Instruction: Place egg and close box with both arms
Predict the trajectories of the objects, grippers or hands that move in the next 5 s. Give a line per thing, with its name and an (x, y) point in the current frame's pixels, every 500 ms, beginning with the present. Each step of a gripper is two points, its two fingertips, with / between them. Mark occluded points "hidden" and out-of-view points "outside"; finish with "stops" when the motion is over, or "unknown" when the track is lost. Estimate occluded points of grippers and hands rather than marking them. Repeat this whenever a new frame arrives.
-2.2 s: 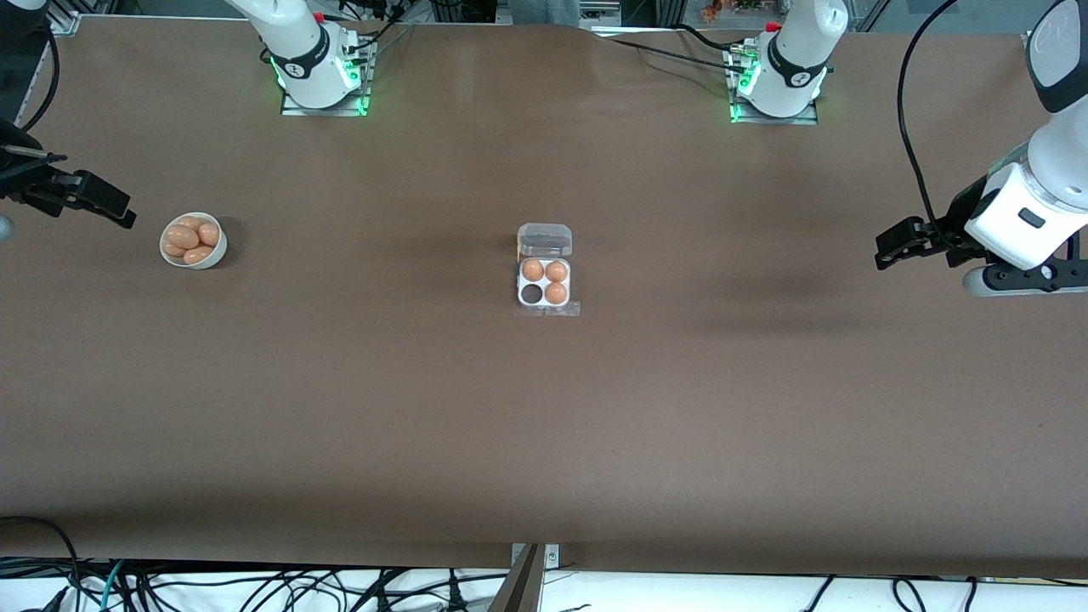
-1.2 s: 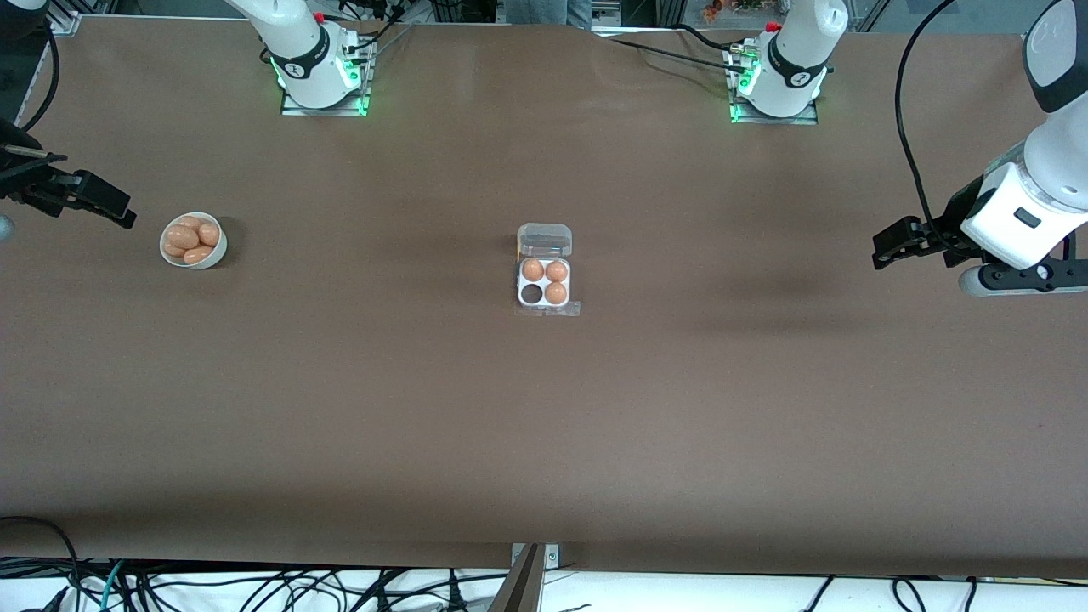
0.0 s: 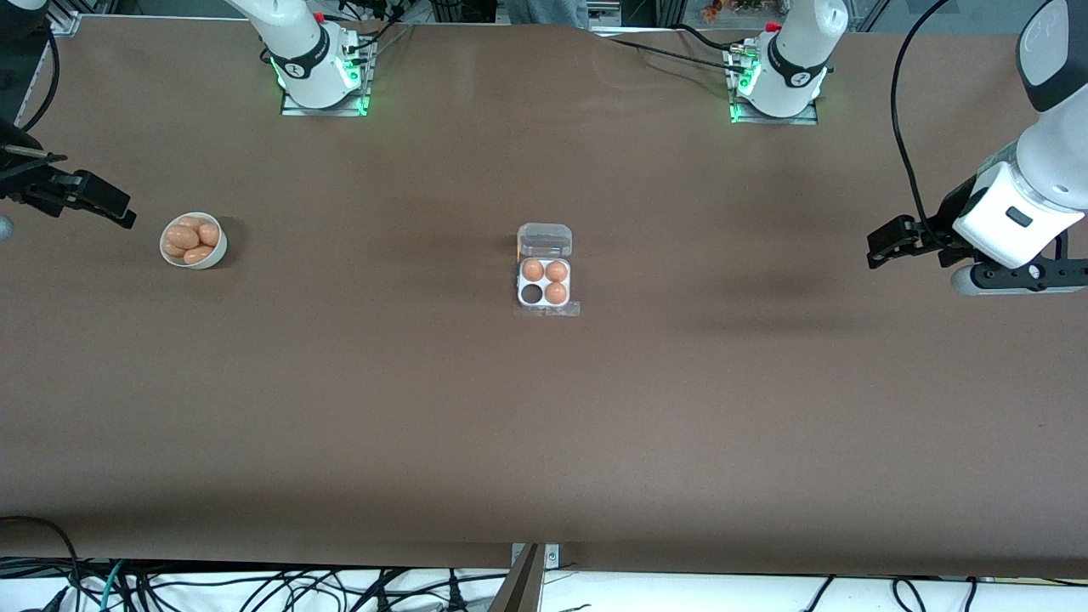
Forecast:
robot's right gripper: (62, 211)/(129, 222) (64, 211)/(130, 222) (90, 236)/(150, 239) (100, 242)/(151, 242) (132, 241)/(178, 238) (149, 236)/(192, 231) (156, 234)/(193, 229) (167, 235)/(194, 231) stops

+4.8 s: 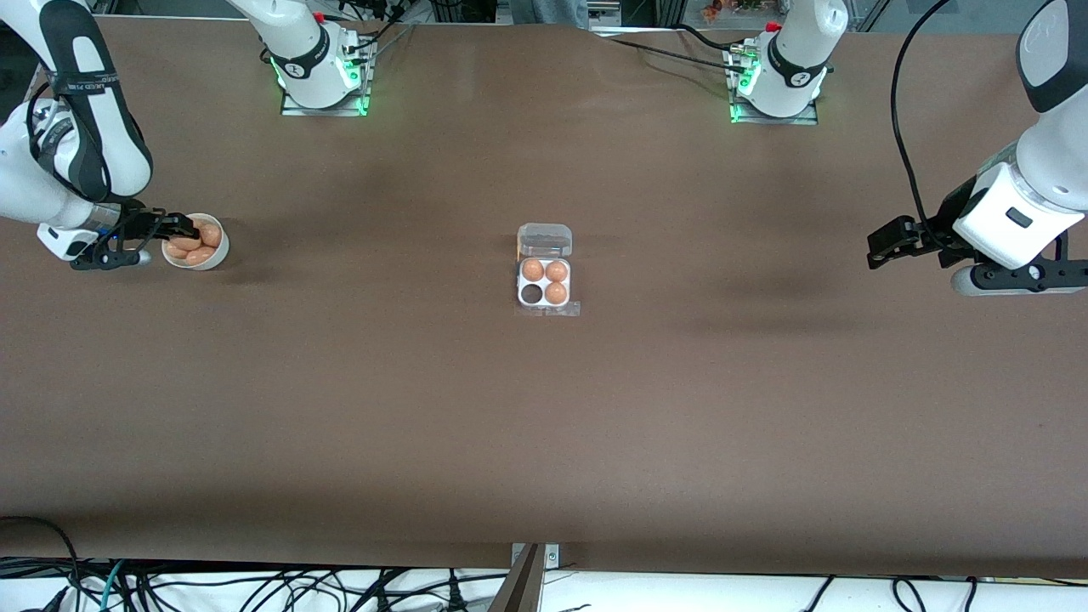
brown egg: (185, 241) (177, 243) (214, 272) (333, 278) (426, 283) (513, 288) (530, 291) stops
robot's left gripper: (872, 262)/(938, 260) (872, 262)/(938, 260) (872, 262)/(938, 260) (872, 262)/(938, 260) (872, 262)/(938, 260) (873, 262)/(939, 260) (875, 263)/(941, 261) (875, 263)/(941, 261) (872, 263)/(936, 261) (817, 255)/(846, 255) (719, 227)/(734, 226)
robot's right gripper: (174, 236)/(194, 234) (164, 238)/(185, 235) (202, 267)/(224, 264) (320, 274)/(345, 274) (440, 276)/(464, 277) (503, 278)/(526, 280) (515, 287)/(538, 289) (512, 285)/(547, 289) (503, 293)/(548, 298) (453, 323)/(500, 329) (378, 315)/(427, 322)

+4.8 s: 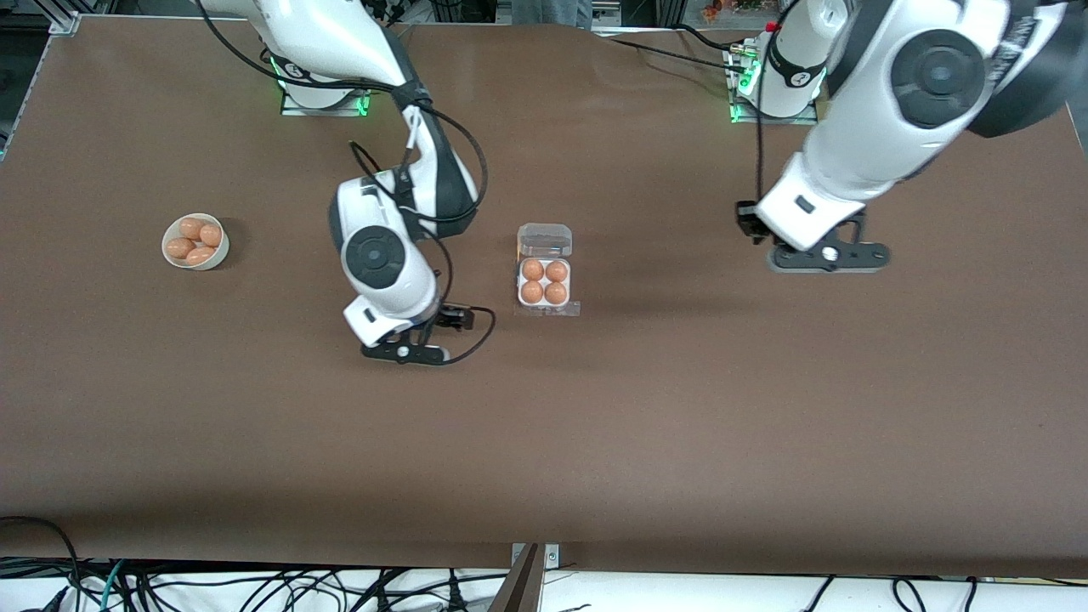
robot's left gripper: (757, 237)/(776, 237) (671, 211)/(681, 211) (597, 193)/(603, 192) (570, 184)/(570, 184) (555, 183)/(556, 183) (547, 196)/(547, 196) (539, 206)/(540, 205) (545, 219)/(545, 219) (545, 235)/(545, 235) (557, 271)/(558, 270) (619, 312)/(657, 300)
robot's right gripper: (409, 320)/(457, 326) (307, 310)/(358, 317) (185, 281)/(244, 285) (102, 232)/(166, 238) (106, 204)/(169, 211) (110, 204)/(173, 211) (106, 205)/(168, 213) stops

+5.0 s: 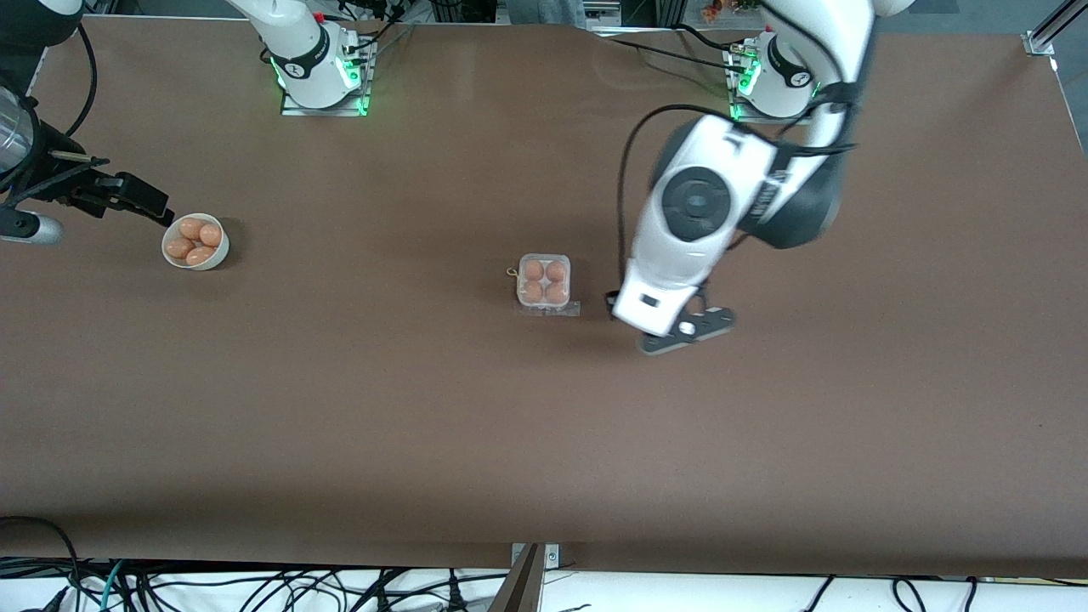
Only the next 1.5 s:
robot's left gripper: (629, 314)/(671, 301) (778, 328)/(839, 316) (881, 325)/(947, 319) (928, 290)/(998, 286)

